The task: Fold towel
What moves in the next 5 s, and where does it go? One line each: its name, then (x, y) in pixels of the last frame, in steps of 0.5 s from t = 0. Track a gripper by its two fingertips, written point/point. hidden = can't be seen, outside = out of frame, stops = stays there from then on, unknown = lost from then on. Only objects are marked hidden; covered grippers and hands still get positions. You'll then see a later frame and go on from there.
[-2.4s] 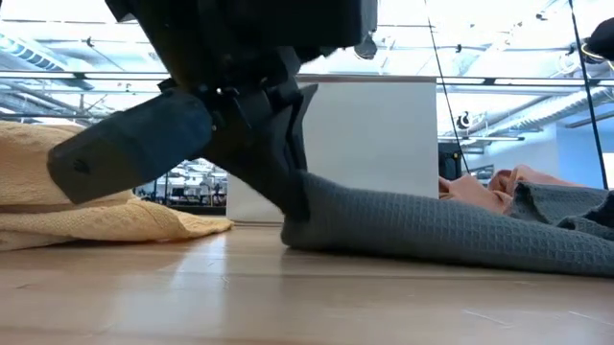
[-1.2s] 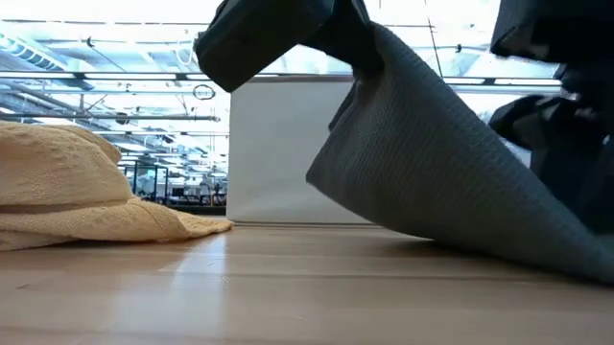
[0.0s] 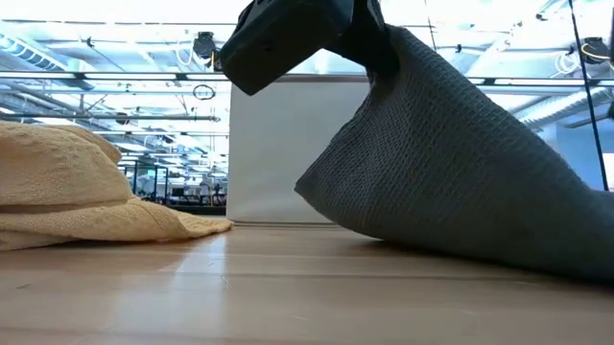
gray waffle towel: (456, 177) (471, 187) (482, 185) (491, 183) (502, 193) (503, 214) (499, 228) (500, 235) (505, 239) (510, 242) (513, 245)
left gripper: (391, 77)/(398, 67) (465, 50)/(473, 39) (500, 51)/(507, 40) (515, 48)/(522, 37) (554, 65)/(560, 54) (592, 135)/(599, 126) (603, 176)/(610, 166) (608, 175)/(609, 161) (580, 190)/(583, 177) (552, 204)/(557, 194) (511, 208)/(519, 195)
right gripper: outside outside (590, 240)/(564, 228) outside (542, 220)/(526, 211) outside outside outside outside outside outside

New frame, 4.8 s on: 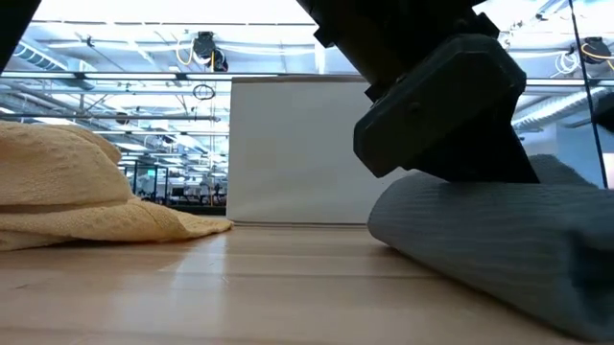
gray waffle towel: (513, 244) (513, 247) (513, 250) (534, 241) (568, 224) (589, 218) stops
left gripper: (535, 213)/(542, 203) (475, 200)/(485, 182) (415, 187)/(428, 162) (381, 187)/(395, 159) (364, 196)/(379, 168) (362, 196)/(378, 169) (414, 65)/(423, 58) (285, 45)/(295, 45) (218, 111)/(233, 111) (212, 205)/(225, 201) (218, 225)/(227, 221)
right gripper: outside outside (552, 228)/(499, 216) (575, 231)/(542, 219) (612, 235)/(612, 225) outside outside outside outside outside outside

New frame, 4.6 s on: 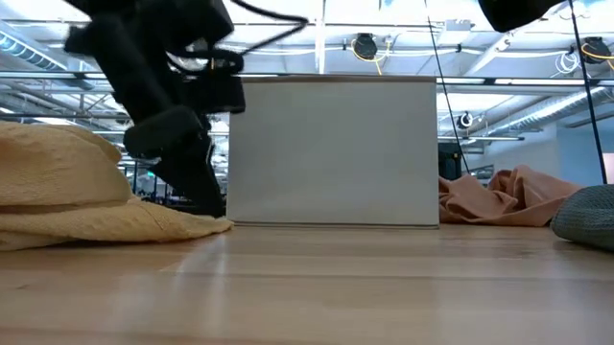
yellow woven towel: (82, 192) (84, 192) (121, 180) (166, 166) (212, 151) (218, 146) (214, 143) (308, 134) (465, 120) (397, 142) (369, 182)
left gripper: (213, 220)/(225, 216) (219, 226)/(227, 222) outside outside outside outside outside outside outside outside (178, 3)/(185, 0)
right gripper: outside outside outside outside (403, 153)/(399, 131) (388, 161)/(384, 143) (368, 171)/(366, 158) outside outside outside (577, 98)/(536, 105)

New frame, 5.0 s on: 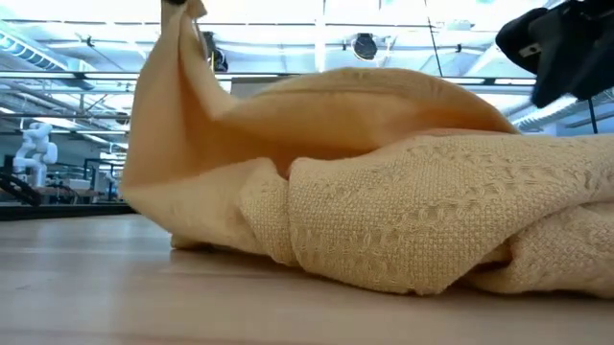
yellow woven towel: (369, 182) (369, 184) (369, 184) (369, 181) (369, 168) (413, 124) (387, 125) (342, 138) (309, 152) (318, 167) (317, 199)
left gripper: (178, 3)/(185, 0) (175, 27)/(181, 20) (175, 24)/(182, 17) (178, 23)/(184, 16) outside outside outside outside outside (193, 19)/(201, 14) (184, 86)/(192, 81)
right gripper: (577, 98)/(536, 105) (565, 135)/(531, 134) (555, 171)/(528, 166) (534, 148)/(526, 143) (542, 14)/(537, 8) outside outside outside outside (503, 2)/(498, 0) (496, 56)/(489, 52)

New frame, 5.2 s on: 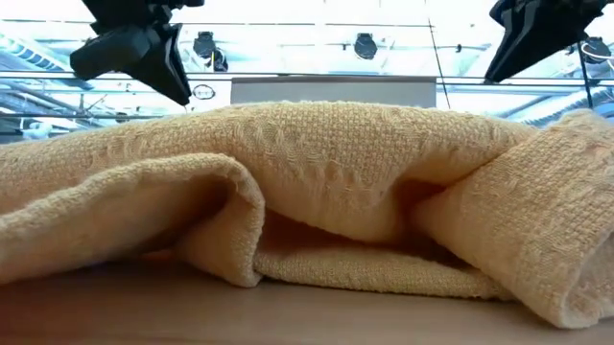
yellow woven towel: (317, 203) (317, 203) (317, 203) (317, 204) (317, 203) (314, 201) (311, 192) (309, 161) (307, 131) (307, 140) (307, 155)
left gripper: (183, 105)/(190, 96) (186, 19)/(196, 13) outside outside (0, 247)/(0, 240) (9, 239)/(15, 233) (15, 233)/(27, 228) outside outside outside outside

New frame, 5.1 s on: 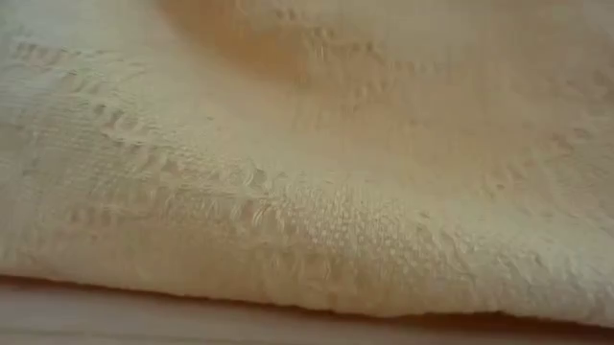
yellow woven towel: (307, 158) (310, 185) (313, 212) (317, 240) (317, 240) (319, 240) (323, 237) (325, 235) (327, 237) stops
left gripper: outside outside outside (178, 30)/(186, 22) (193, 176)/(211, 167) (204, 243)/(230, 230) (211, 251)/(242, 235) (212, 250)/(241, 235) (209, 248)/(231, 234) (206, 246)/(221, 233) (204, 244)/(215, 233)
right gripper: outside outside outside (558, 27)/(551, 21) outside outside outside (612, 225)/(600, 216) outside outside outside

